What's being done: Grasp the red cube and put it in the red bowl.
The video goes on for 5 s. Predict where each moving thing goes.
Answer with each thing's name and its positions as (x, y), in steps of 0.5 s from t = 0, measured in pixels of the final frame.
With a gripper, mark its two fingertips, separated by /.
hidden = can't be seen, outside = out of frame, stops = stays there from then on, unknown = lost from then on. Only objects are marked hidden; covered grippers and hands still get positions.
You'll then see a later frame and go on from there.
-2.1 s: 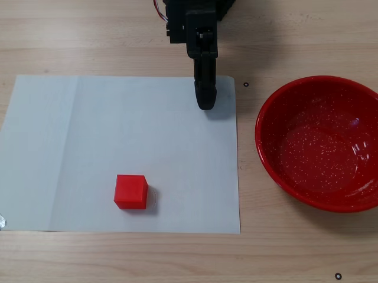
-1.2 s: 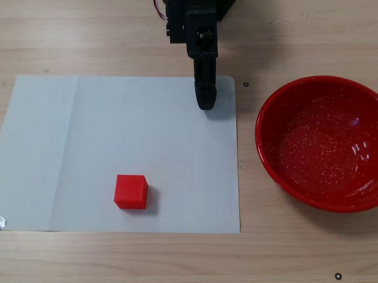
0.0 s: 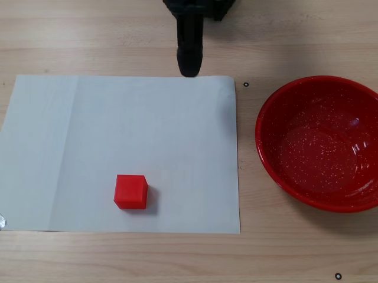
black robot gripper: (190, 73)/(190, 75) (173, 83)/(172, 86) (154, 105)/(151, 109) (145, 120)/(138, 136) (142, 129)/(129, 168) (140, 137)/(120, 201) (138, 147)/(119, 222) (137, 156)/(121, 232) (137, 162)/(124, 237) (137, 168)/(125, 237) (135, 175)/(126, 228)

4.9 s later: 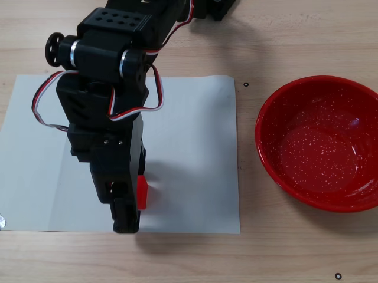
red cube: (131, 192) (127, 192) (132, 187) (149, 173) (206, 140) (290, 102) (330, 108) (339, 123) (335, 162) (334, 170) (334, 170)
black robot gripper: (136, 175)/(126, 230) (133, 175)/(124, 219) (137, 169)/(130, 210) (152, 155)/(149, 195) (205, 121)/(214, 163) (282, 83)/(308, 118) (319, 89)/(349, 121) (326, 105)/(357, 137) (327, 116)/(353, 140) (303, 105)/(322, 121) (274, 89)/(284, 98)

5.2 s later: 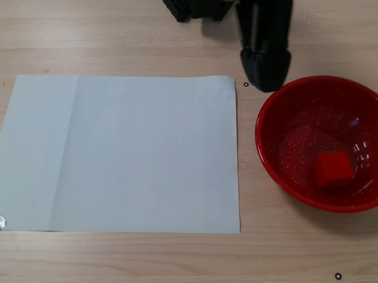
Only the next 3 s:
black robot gripper: (262, 83)/(269, 89) (227, 97)/(232, 106) (217, 110)/(220, 119) (213, 110)/(215, 117) (212, 108)/(213, 114) (211, 107)/(212, 111) (210, 105)/(211, 108)

